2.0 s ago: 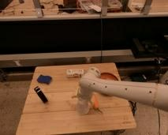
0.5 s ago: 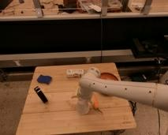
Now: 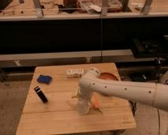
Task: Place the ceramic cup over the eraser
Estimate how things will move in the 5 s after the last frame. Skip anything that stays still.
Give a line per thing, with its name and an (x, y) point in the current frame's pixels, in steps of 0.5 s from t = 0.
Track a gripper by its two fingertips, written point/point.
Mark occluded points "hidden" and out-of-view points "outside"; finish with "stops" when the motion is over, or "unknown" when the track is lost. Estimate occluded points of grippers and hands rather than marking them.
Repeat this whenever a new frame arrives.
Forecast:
white ceramic cup: (83, 106) (83, 106) (83, 106) (83, 104) (82, 99) (81, 94) (80, 89) (75, 89) (71, 88) (67, 88) (63, 87)
robot's right gripper: (90, 103)/(72, 98) (90, 104)/(73, 99) (87, 104)/(75, 101) (83, 104)/(79, 103) (82, 103)/(78, 102) (81, 95)/(76, 94) (79, 85)/(74, 83) (74, 84)/(69, 83) (69, 83)/(63, 82) (63, 82)/(57, 82) (56, 82)/(50, 82)

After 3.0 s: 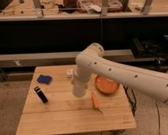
white ceramic cup: (80, 89) (75, 89) (71, 88) (67, 88) (63, 87) (59, 87) (55, 86) (51, 86) (47, 85) (43, 85) (39, 85)
robot's right gripper: (79, 85)/(74, 83) (74, 84)/(69, 83) (69, 83)/(63, 82) (63, 82)/(57, 82) (56, 82)/(50, 82) (49, 82)/(43, 82) (45, 82)/(39, 82) (43, 83)/(37, 83) (42, 84)/(36, 84) (40, 85)/(35, 85) (35, 81)/(33, 81)

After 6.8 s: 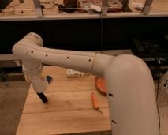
white ceramic cup: (39, 84) (38, 85) (36, 86) (36, 88) (37, 88) (37, 89) (38, 90) (40, 90) (42, 90) stops
robot's right gripper: (34, 82)/(32, 82) (33, 82)/(32, 83) (32, 84)/(30, 84) (33, 85)/(29, 86) (40, 85)/(23, 88) (40, 86)/(27, 88) (36, 87)/(34, 87) (36, 87)/(35, 87) (37, 87)/(35, 88) stops

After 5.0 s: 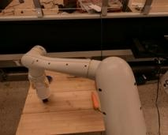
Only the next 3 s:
white ceramic cup: (43, 91) (43, 92) (44, 92) (44, 92) (44, 93) (42, 93) (40, 94)
robot's right gripper: (38, 88)/(36, 88) (38, 89)/(37, 89) (38, 89)/(37, 89) (38, 89)/(37, 89) (41, 89)/(34, 90) (45, 89)/(31, 91) (48, 89)/(28, 91)

